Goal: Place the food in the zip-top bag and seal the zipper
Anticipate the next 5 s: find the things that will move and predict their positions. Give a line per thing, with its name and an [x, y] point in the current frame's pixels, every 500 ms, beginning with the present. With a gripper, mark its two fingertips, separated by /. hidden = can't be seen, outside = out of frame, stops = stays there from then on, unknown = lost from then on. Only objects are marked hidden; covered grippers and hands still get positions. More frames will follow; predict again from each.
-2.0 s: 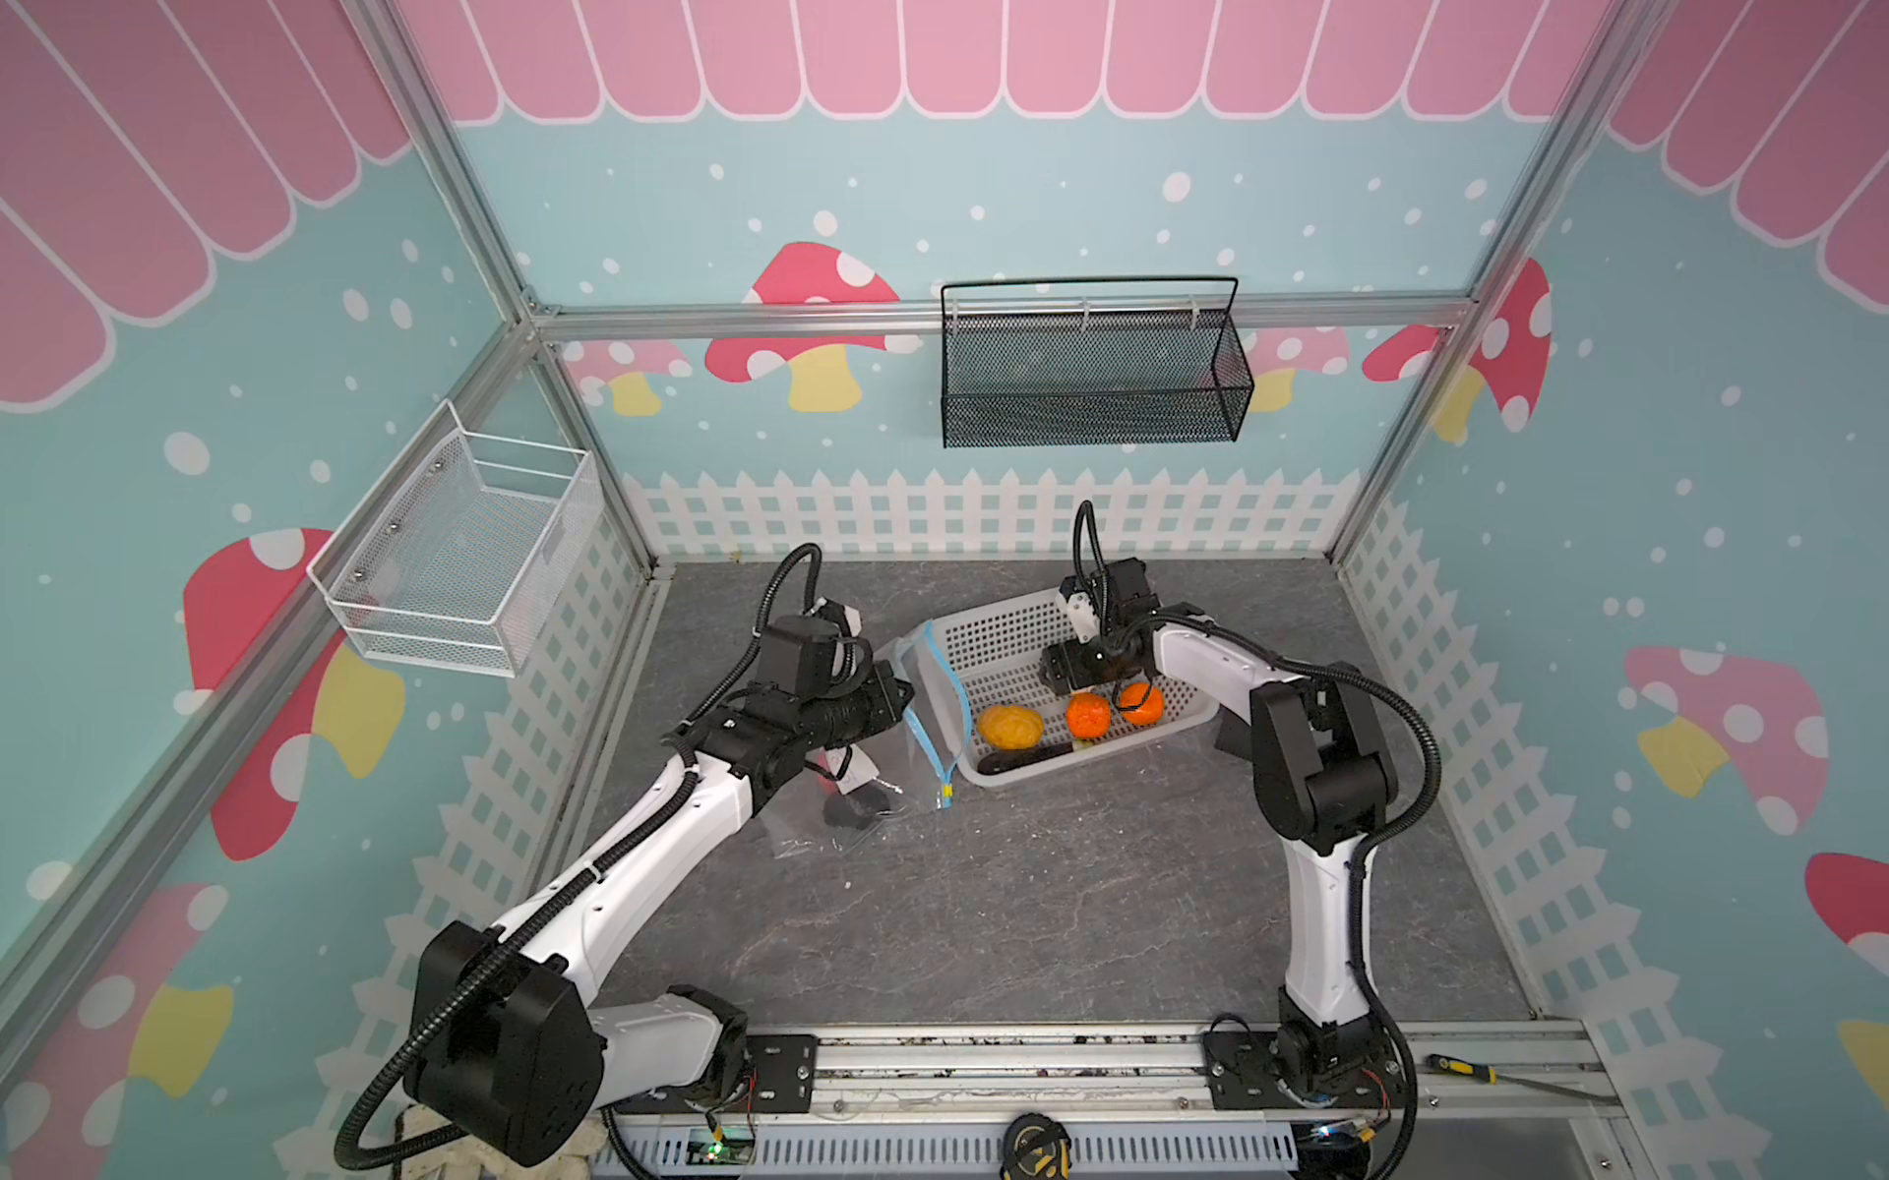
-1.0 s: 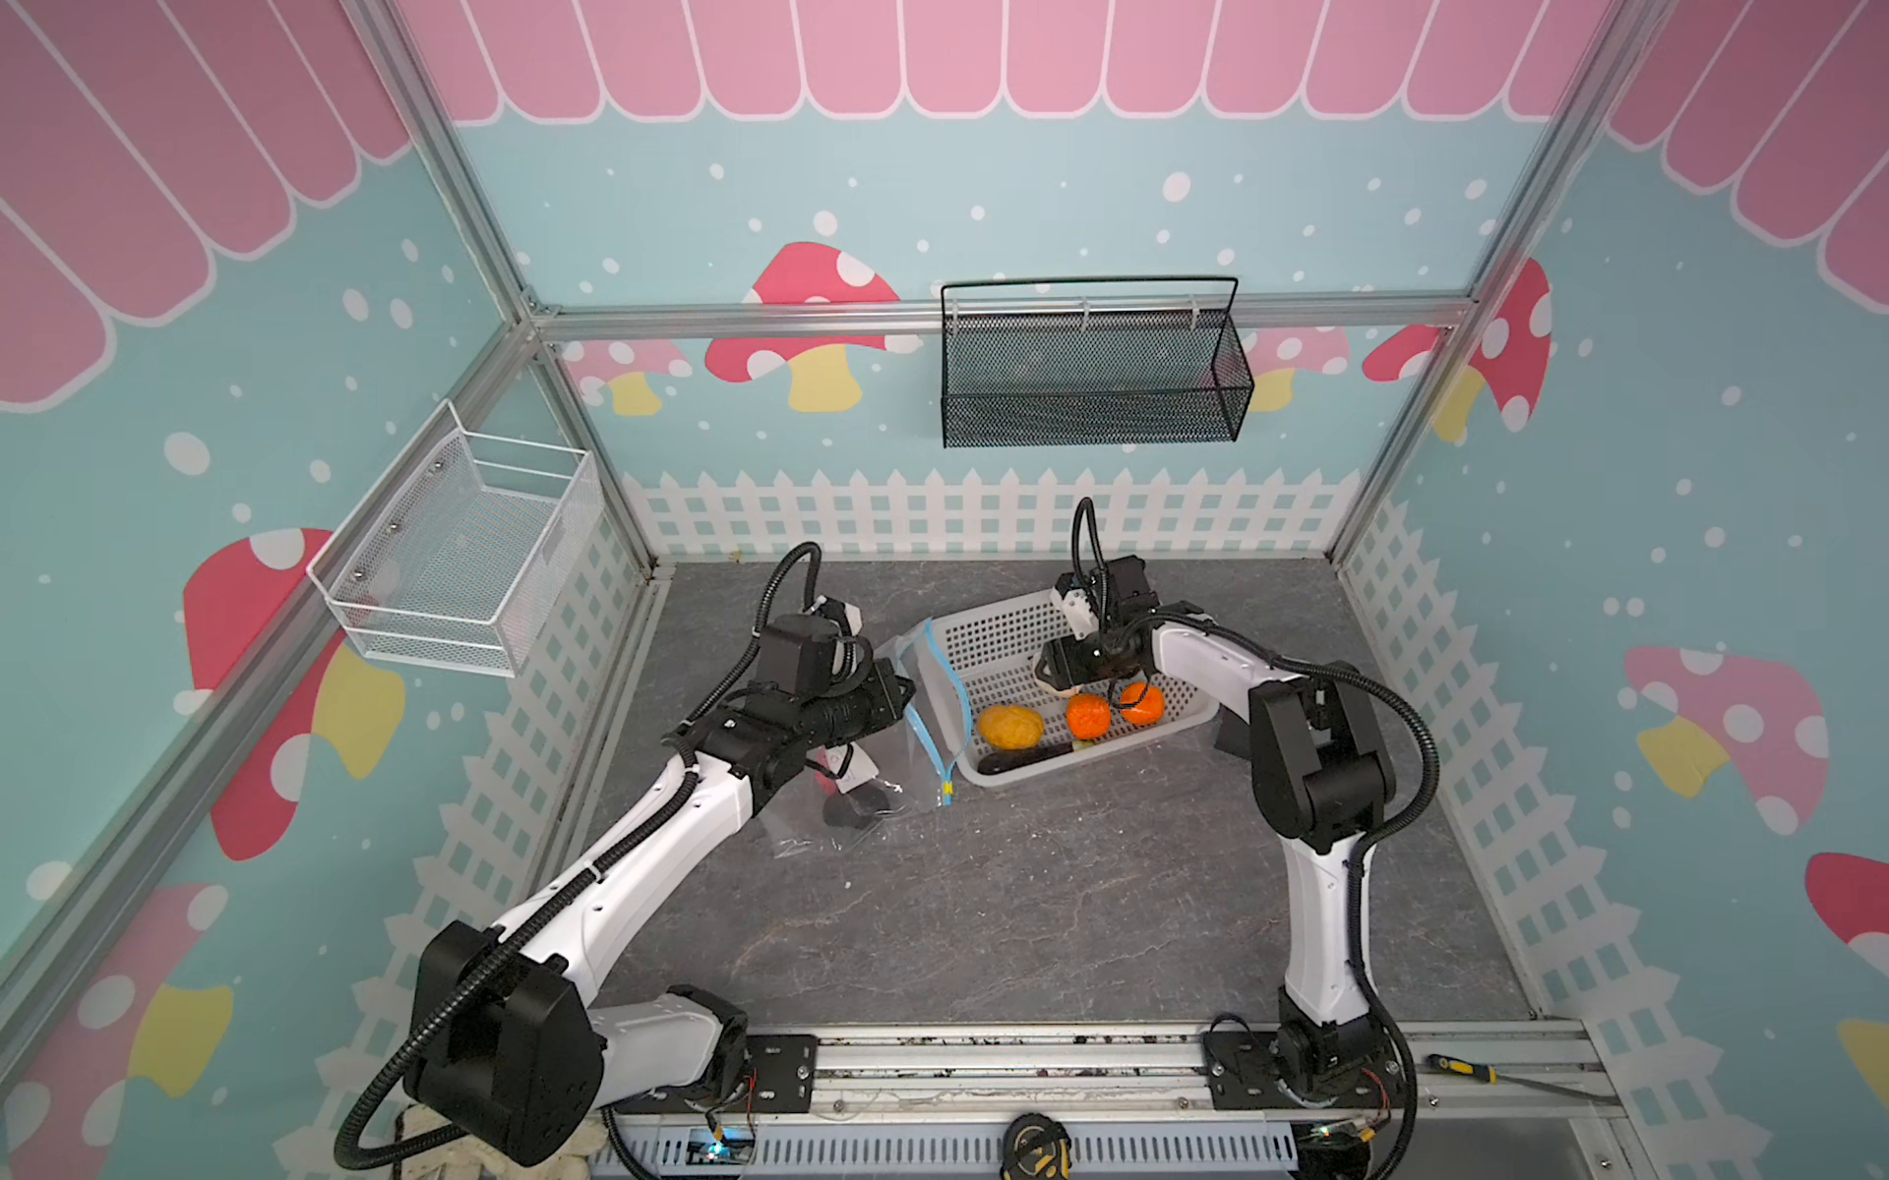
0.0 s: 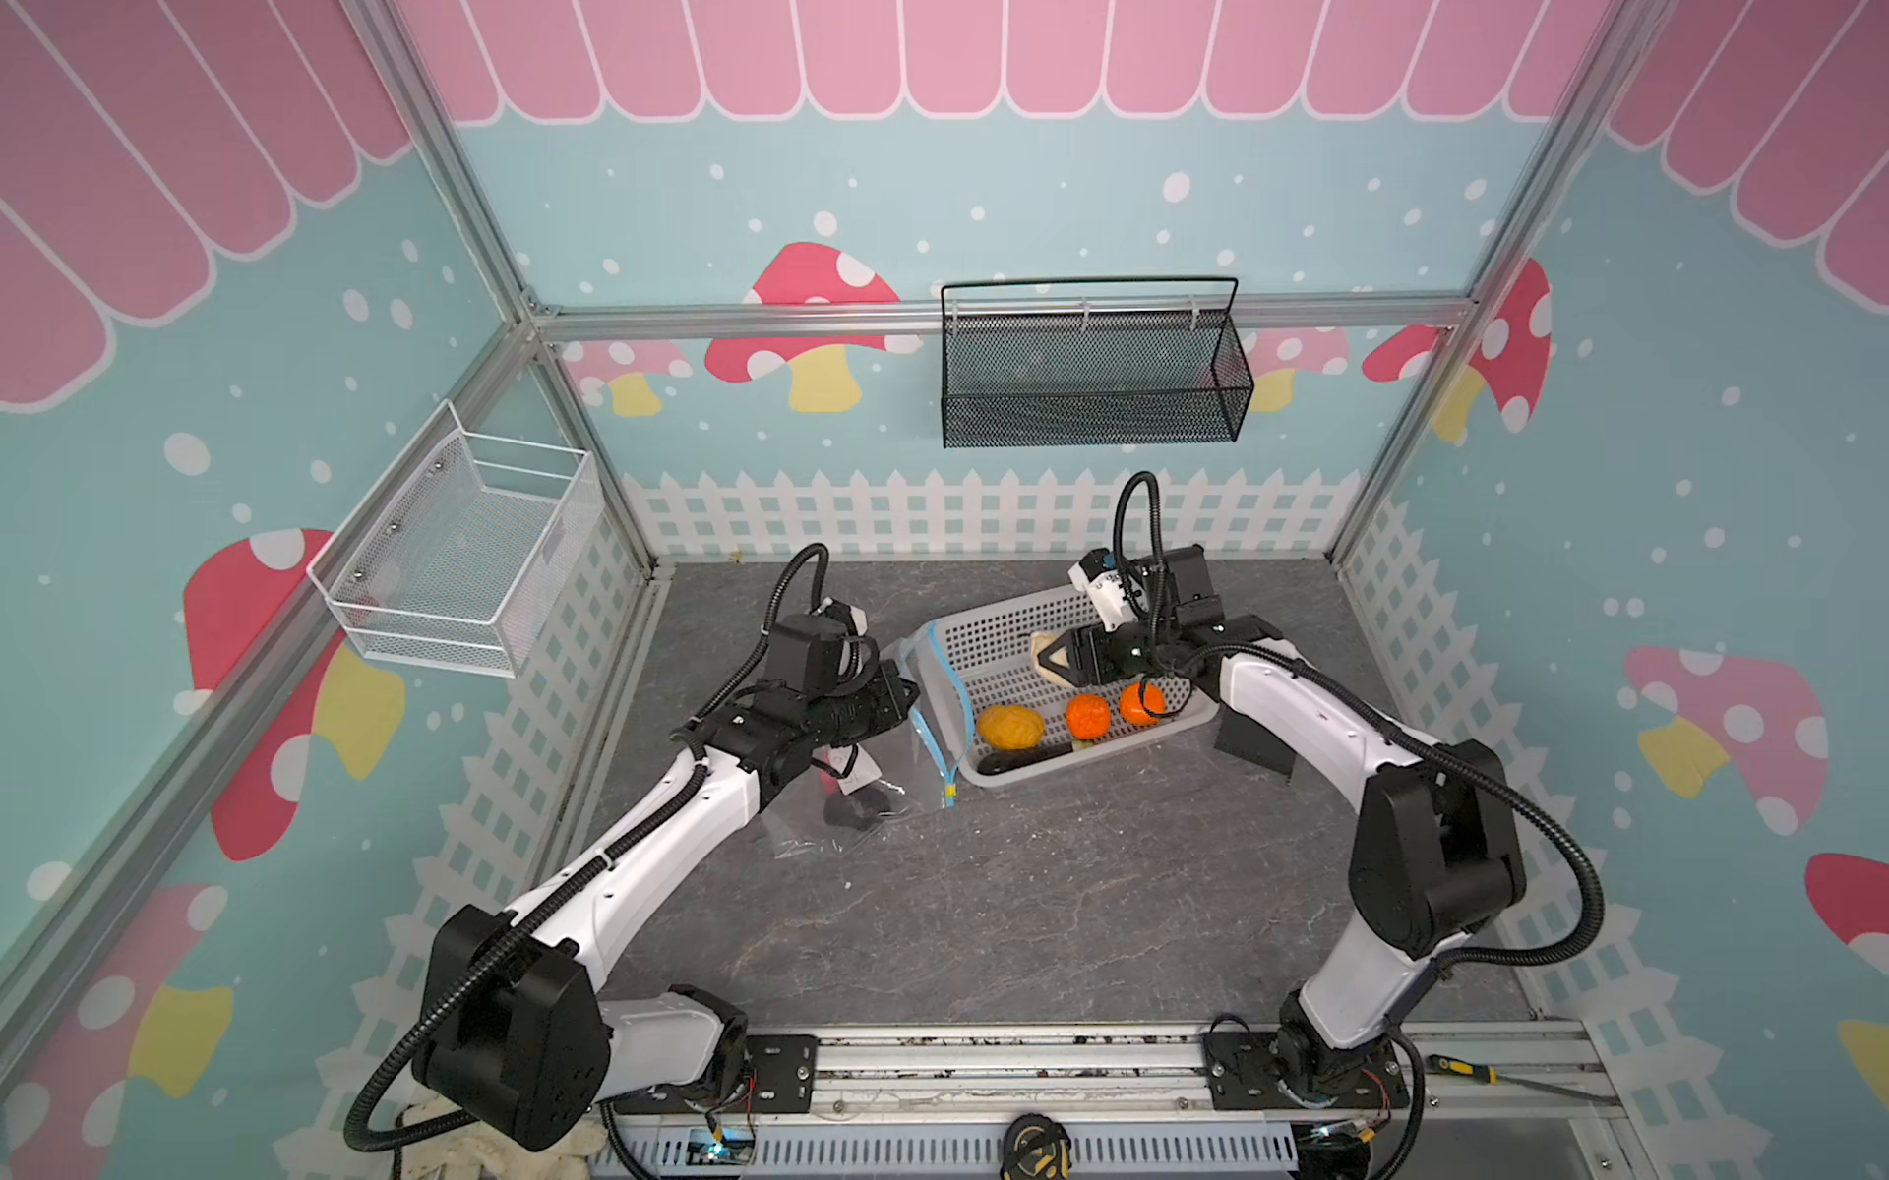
beige potato: [1051, 652] [997, 671] [953, 679] [949, 681] [947, 682] [944, 685] [931, 705] [907, 734] [890, 743] stops
robot's right gripper: [1042, 658]/[1074, 648] [992, 682]/[1020, 665] [944, 687]/[971, 669] [936, 692]/[963, 675] [932, 687]/[959, 671] [931, 693]/[961, 676] [928, 695]/[962, 675] [950, 668]/[984, 650] [974, 695]/[1008, 694] [963, 696]/[983, 698] [962, 699]/[968, 700]

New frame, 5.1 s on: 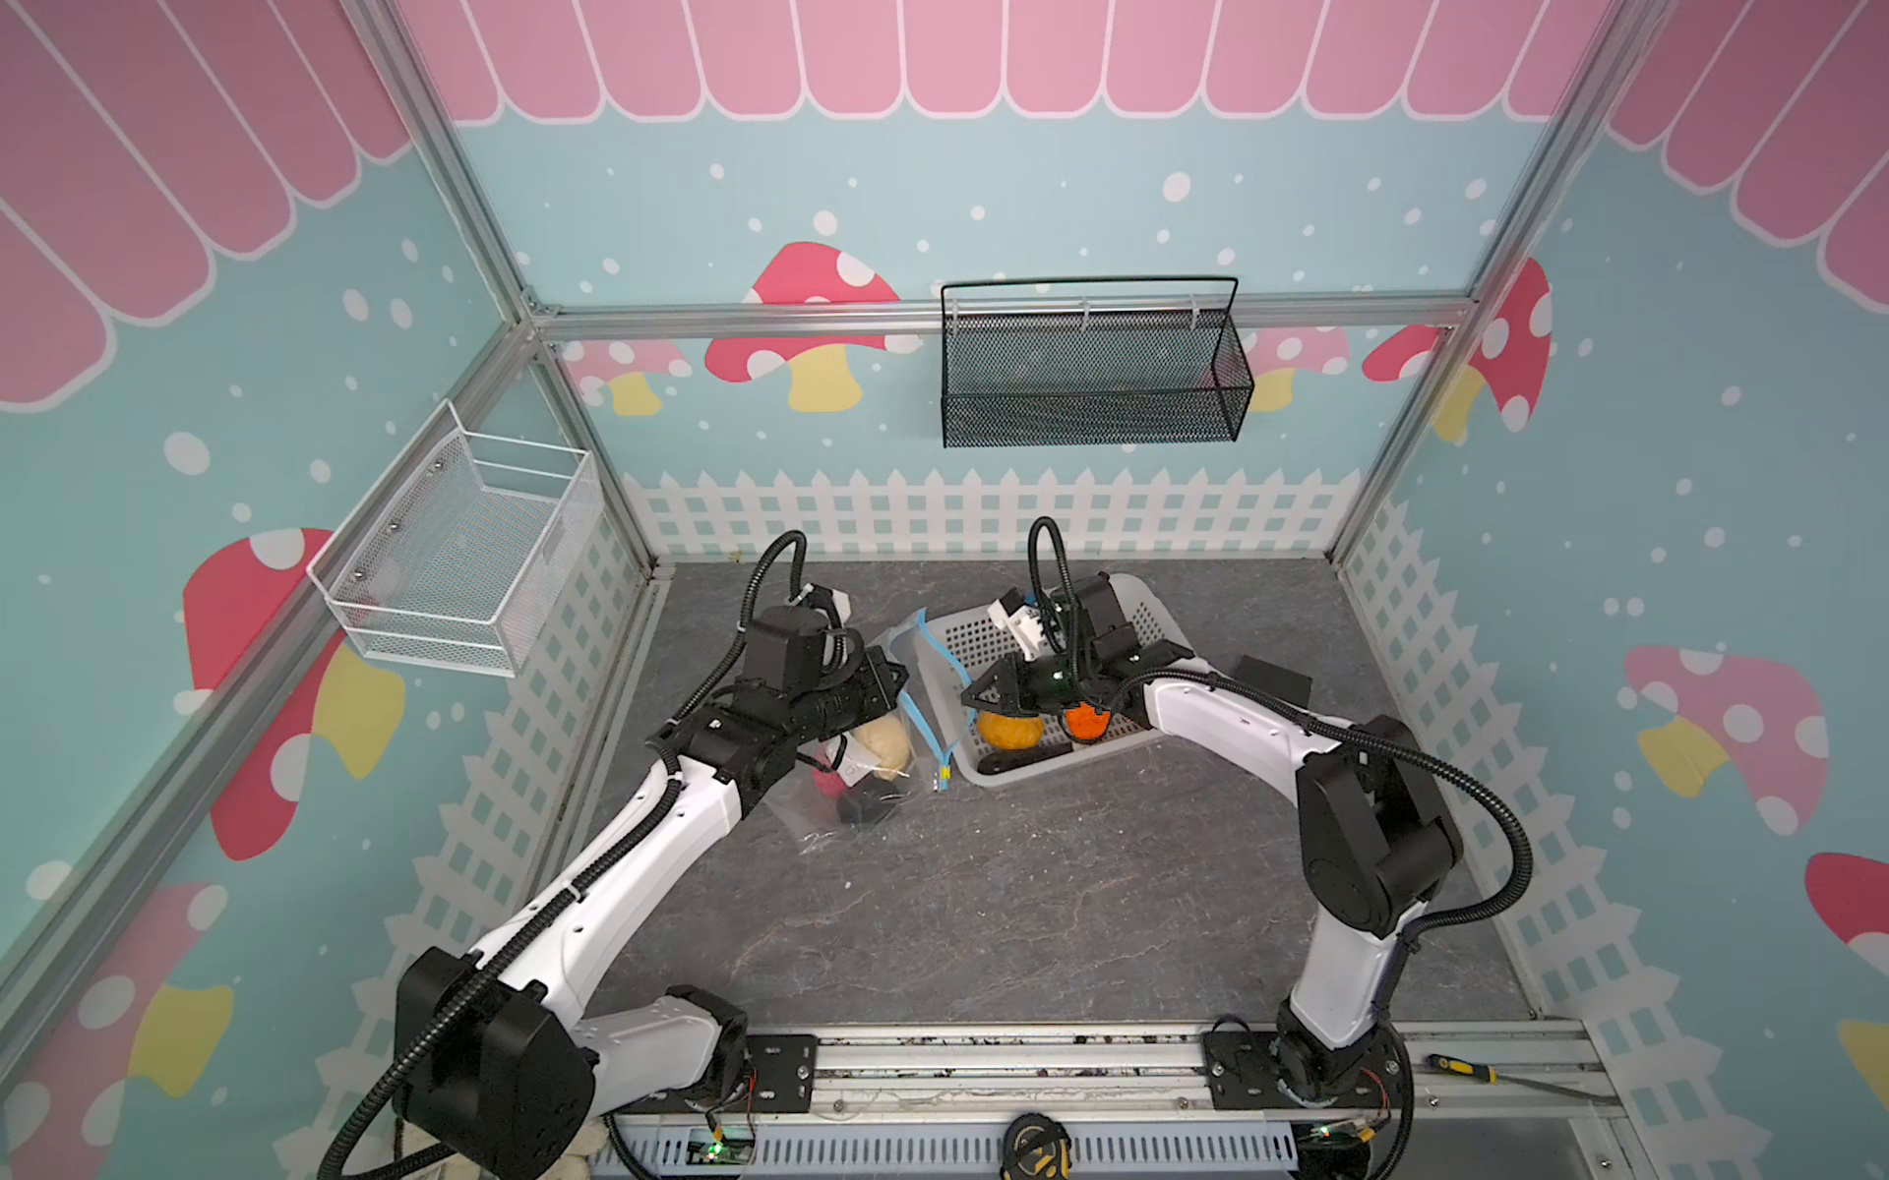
clear zip-top bag: [874, 735] [862, 726] [868, 702] [859, 690] [841, 690] [815, 702] [832, 714] [845, 719] stops
beige potato: [883, 743] [859, 746] [853, 740] [868, 730] [854, 737] [812, 755] [821, 752] stops
red fruit: [832, 776] [818, 782] [823, 779] [835, 766] [815, 760] [764, 758] [773, 755] stops
dark round fruit: [862, 802] [853, 802] [868, 791] [874, 779] [847, 781] [791, 791] stops
robot's left gripper: [905, 674]/[905, 674] [892, 666]/[892, 666] [875, 646]/[875, 646] [846, 631]/[846, 631] [778, 613]/[778, 613] [798, 636]/[798, 636] [860, 655]/[860, 655] [877, 665]/[877, 665] [889, 670]/[889, 670] stops
robot's right gripper: [962, 699]/[967, 699] [941, 681]/[942, 681] [922, 645]/[923, 645] [905, 625]/[906, 625] [881, 637]/[882, 637] [881, 680]/[883, 680] [899, 683]/[914, 682] [966, 660]/[993, 649] [1006, 696]/[1048, 677] [1007, 728]/[1057, 699] [999, 744]/[1047, 712]

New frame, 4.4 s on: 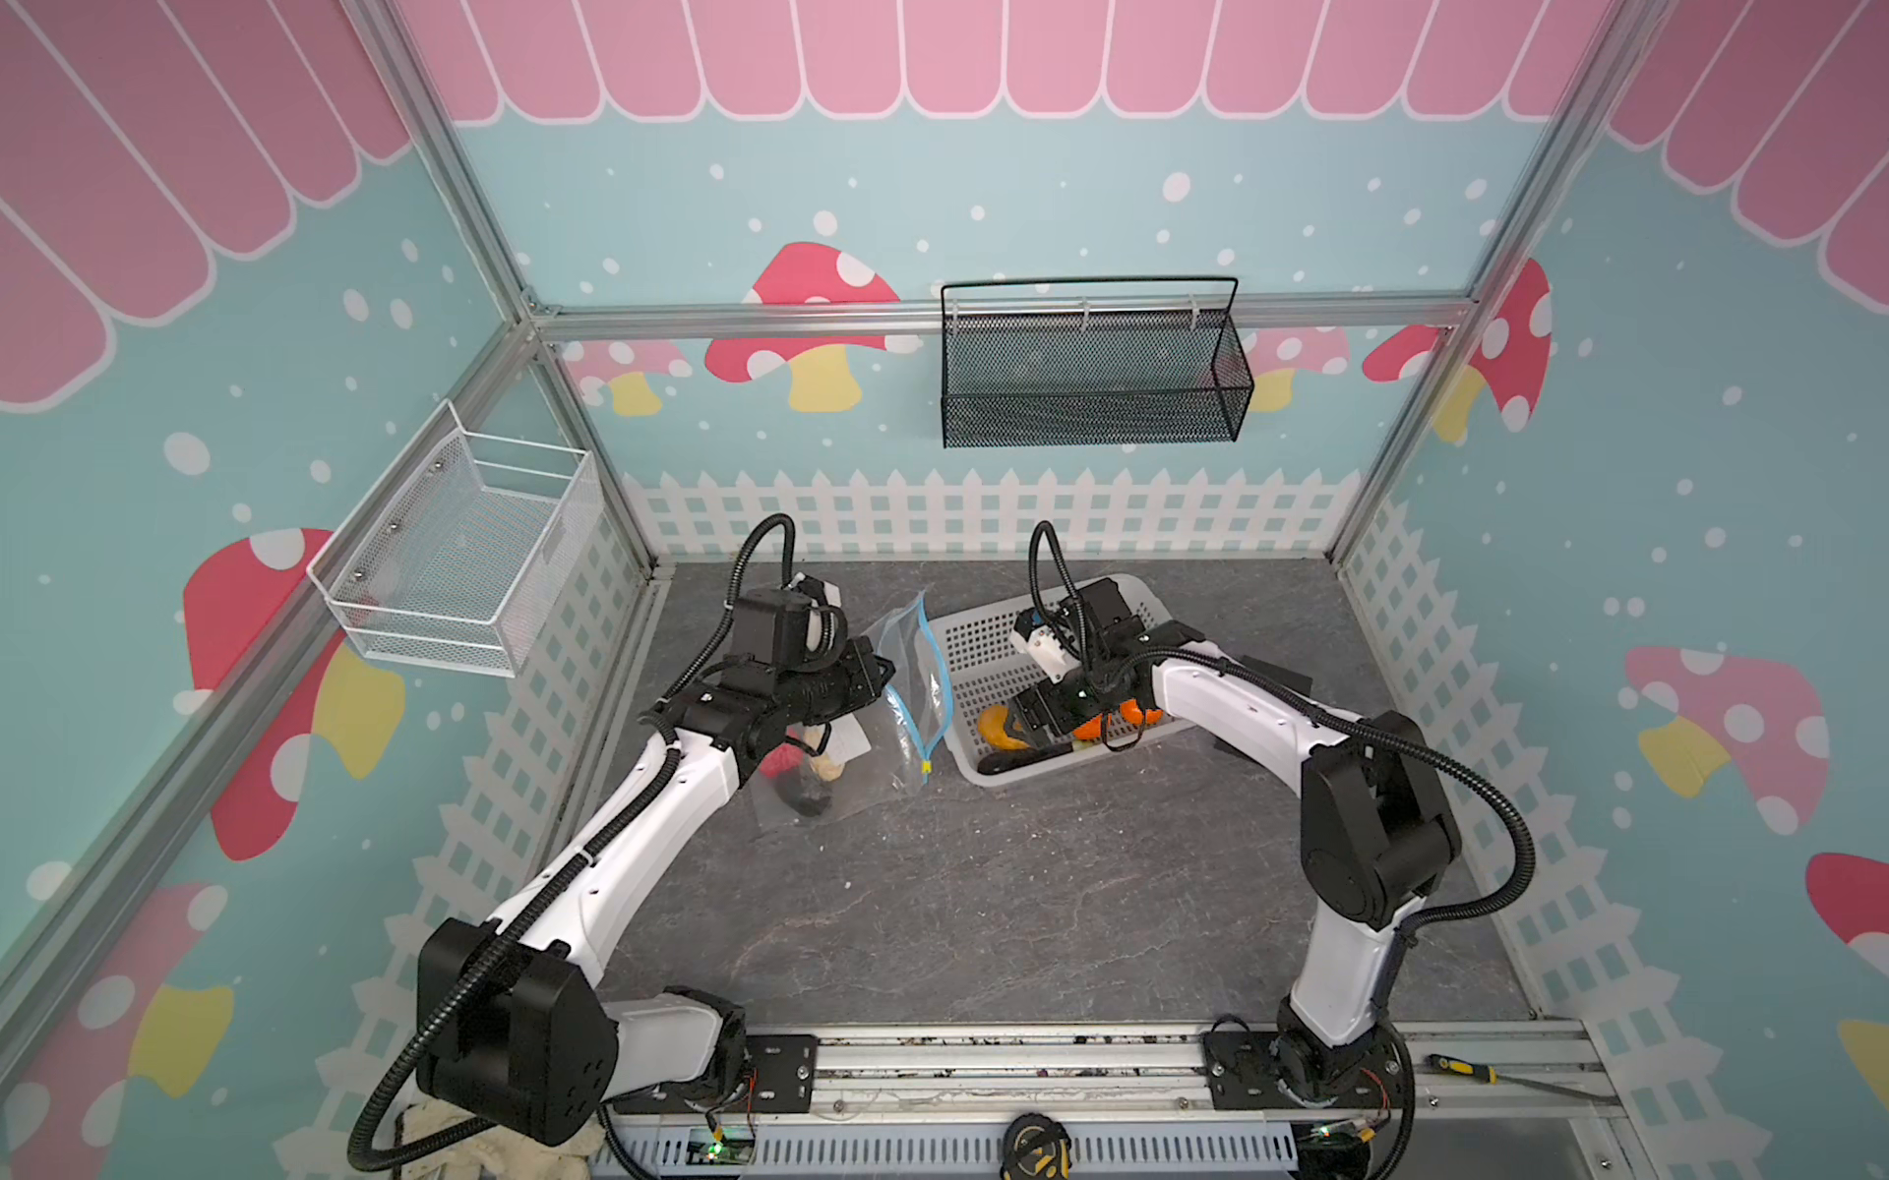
yellow-orange mango: [1009, 726] [1012, 726] [1015, 726] [1018, 726] [1011, 718] [1004, 702] [1001, 663] [972, 640] [933, 647] [923, 661] [908, 680]
robot's right gripper: [1008, 729]/[1057, 702] [1000, 748]/[1049, 716] [993, 730]/[1035, 702] [994, 727]/[1027, 704] [989, 719]/[1020, 702] [979, 694]/[1010, 692] [991, 656]/[1020, 660] [949, 642]/[977, 643] [910, 641]/[938, 639] [904, 655]/[931, 654] [896, 661]/[928, 659]

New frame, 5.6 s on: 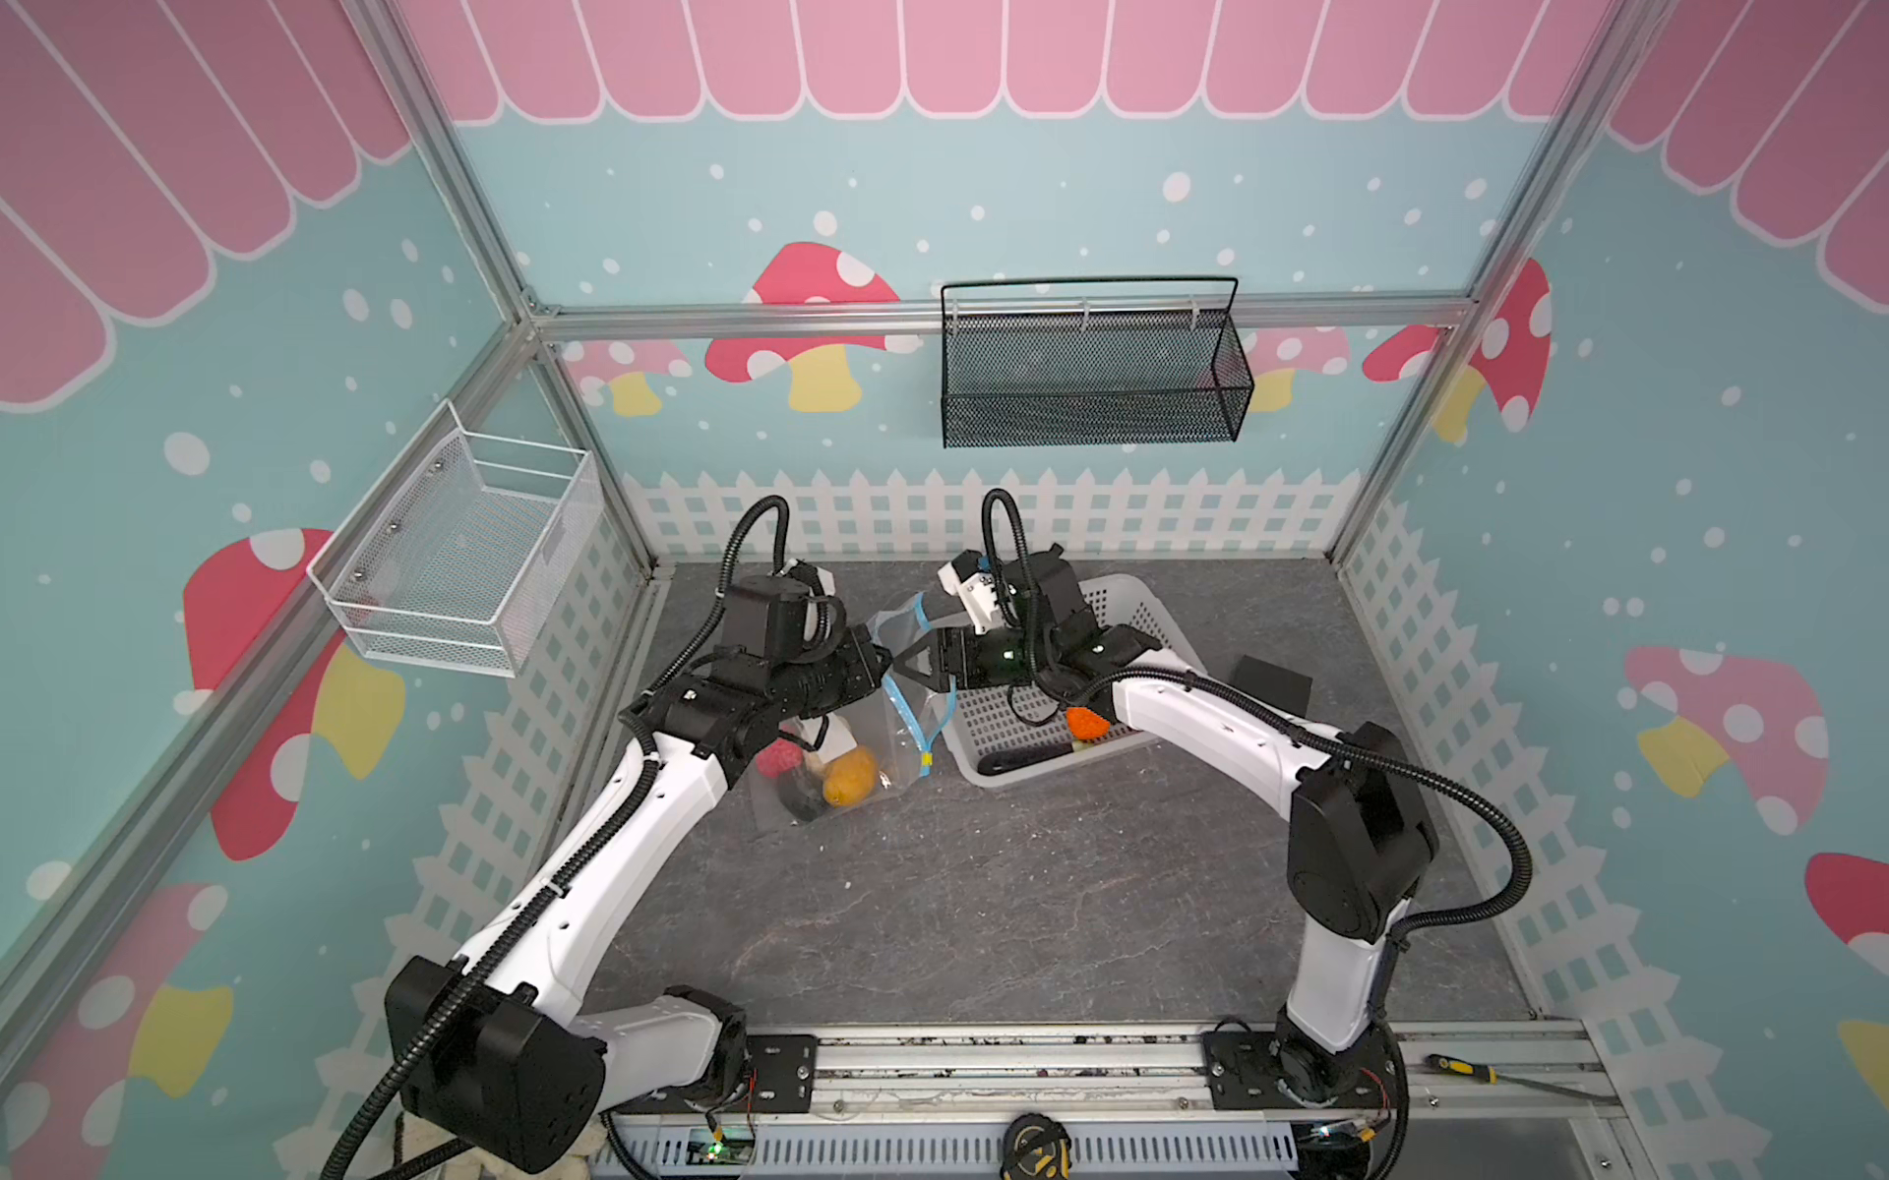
small orange fruit: [1089, 717] [1089, 717] [1089, 717] [1089, 717] [1089, 717] [1086, 717] [1084, 717] [1077, 708] [1065, 683] [1042, 654] [1002, 652]
robot's right gripper: [895, 663]/[930, 662] [923, 663]/[959, 657] [1031, 658]/[1078, 651] [1068, 702]/[1117, 693] [1067, 712]/[1117, 703] [1060, 717]/[1106, 709] [1057, 715]/[1099, 709] [1054, 706]/[1091, 701] [1044, 683]/[1080, 679] [1025, 653]/[1056, 650] [960, 656]/[986, 644]

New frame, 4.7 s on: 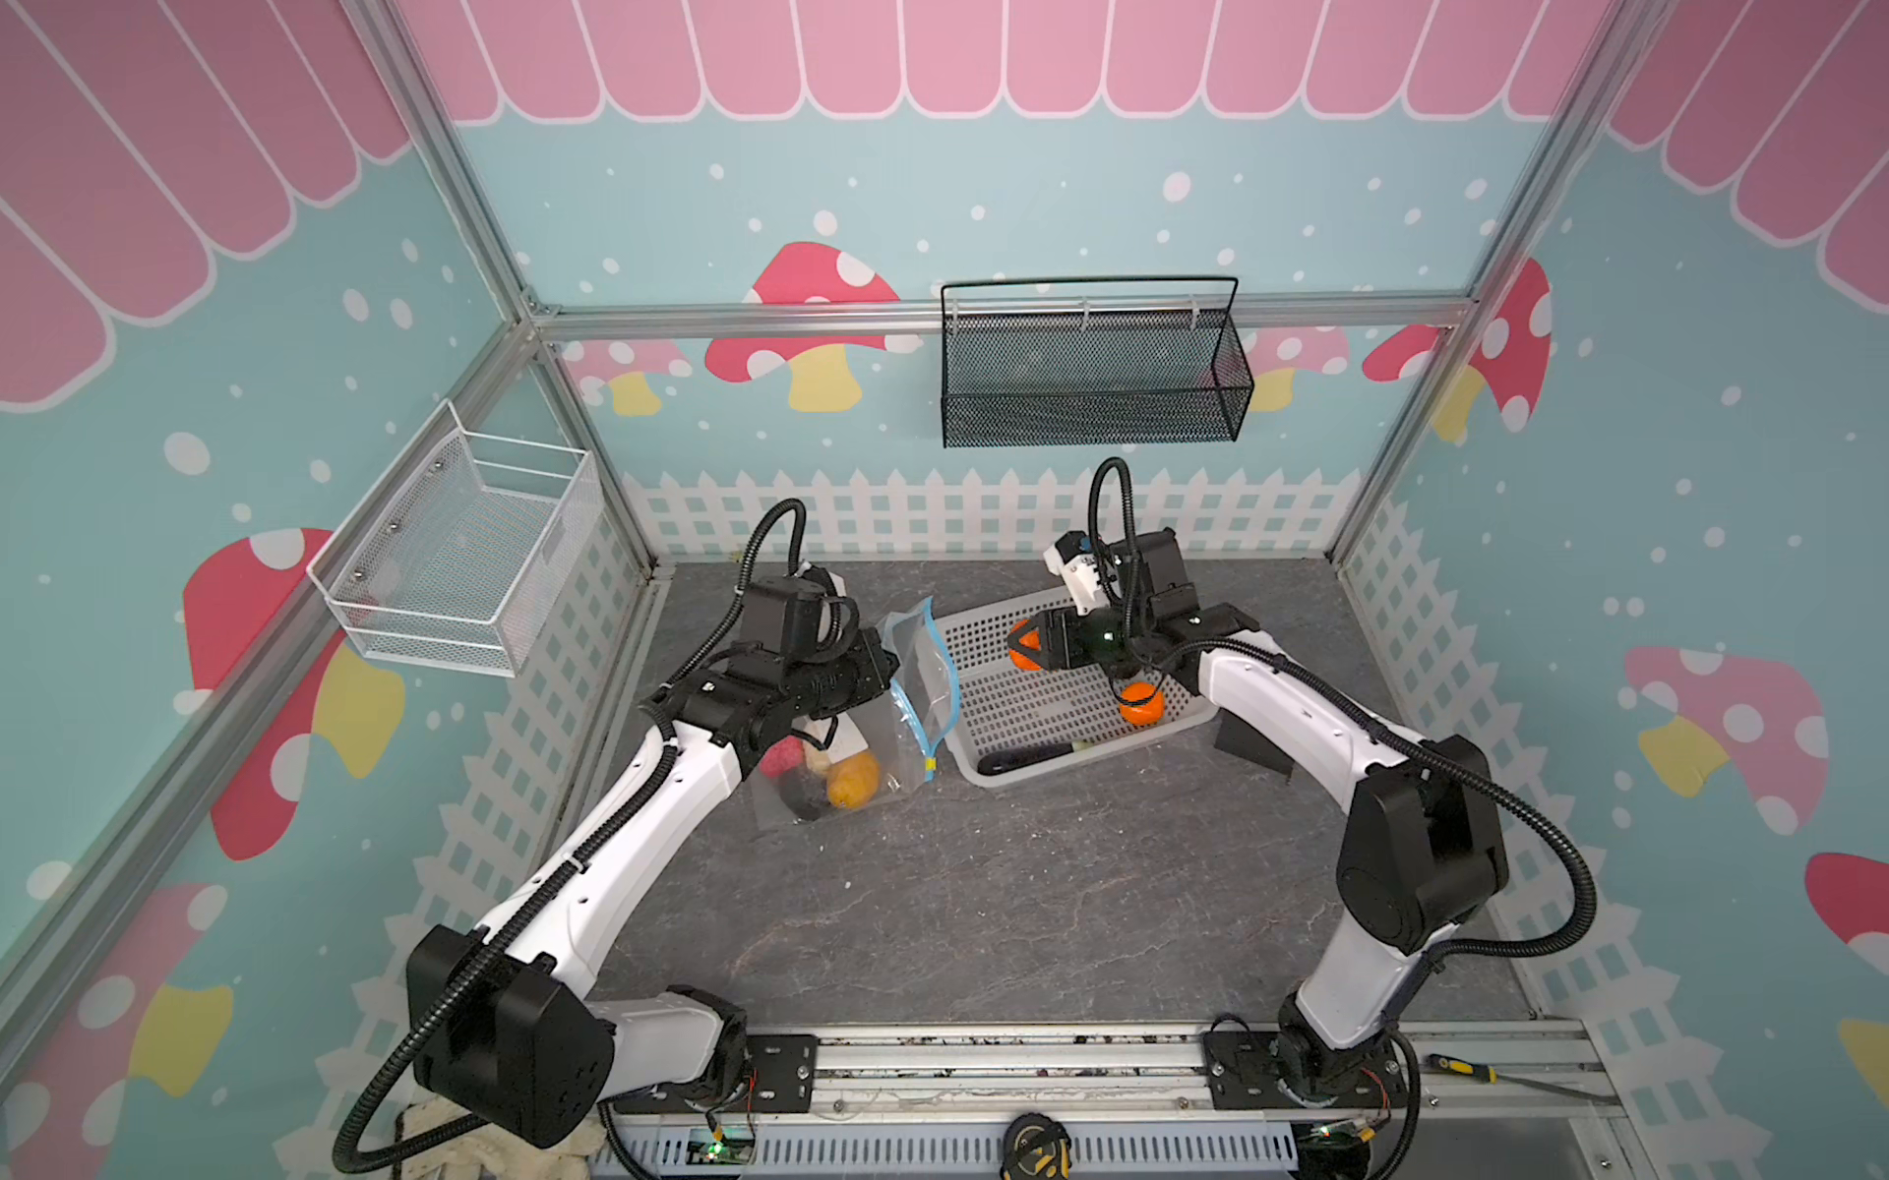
small orange fruit: [1030, 643] [983, 658] [937, 673] [913, 694] [907, 707] [897, 721] [886, 737] [884, 737] [881, 736] stops
robot's right gripper: [1010, 641]/[1039, 636] [935, 665]/[960, 651] [907, 681]/[930, 668] [889, 697]/[913, 684] [892, 701]/[920, 686] [891, 703]/[922, 686] [891, 706]/[925, 688] [912, 706]/[945, 689] [995, 688]/[1036, 672] [1073, 668]/[1121, 658] [1088, 650]/[1138, 639]

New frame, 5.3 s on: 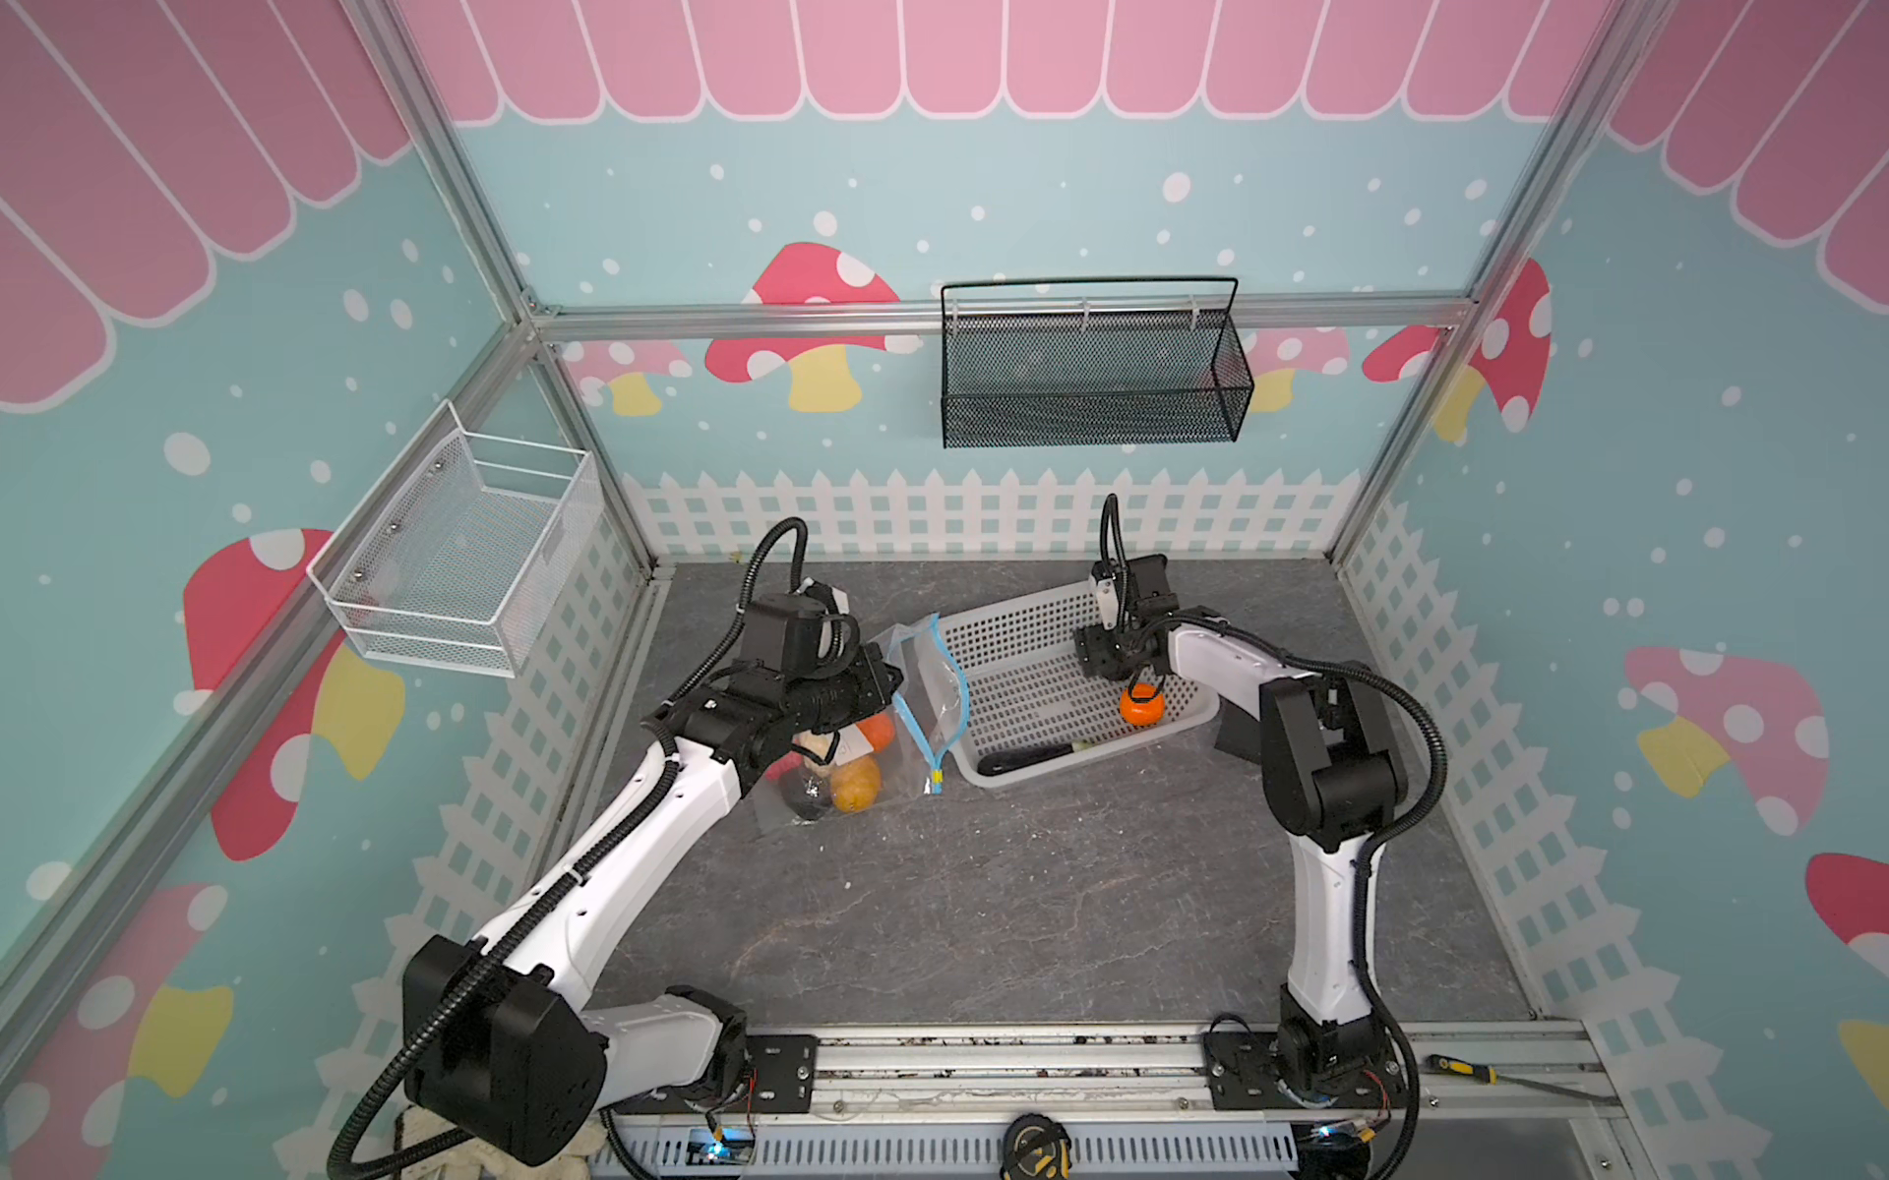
dark avocado: [1104, 658] [1100, 660] [1096, 661] [1090, 662] [1080, 664] [1057, 649] [971, 652] [937, 662] [925, 661] [921, 663] [895, 718]
robot's right gripper: [1080, 651]/[1126, 641] [1076, 655]/[1113, 647] [1074, 656]/[1107, 650] [1067, 661]/[1098, 656] [1061, 664]/[1090, 660] [1041, 646]/[1066, 641] [958, 655]/[979, 643] [919, 662]/[939, 652] [910, 657]/[933, 649] [908, 664]/[932, 658] [904, 649]/[938, 641]

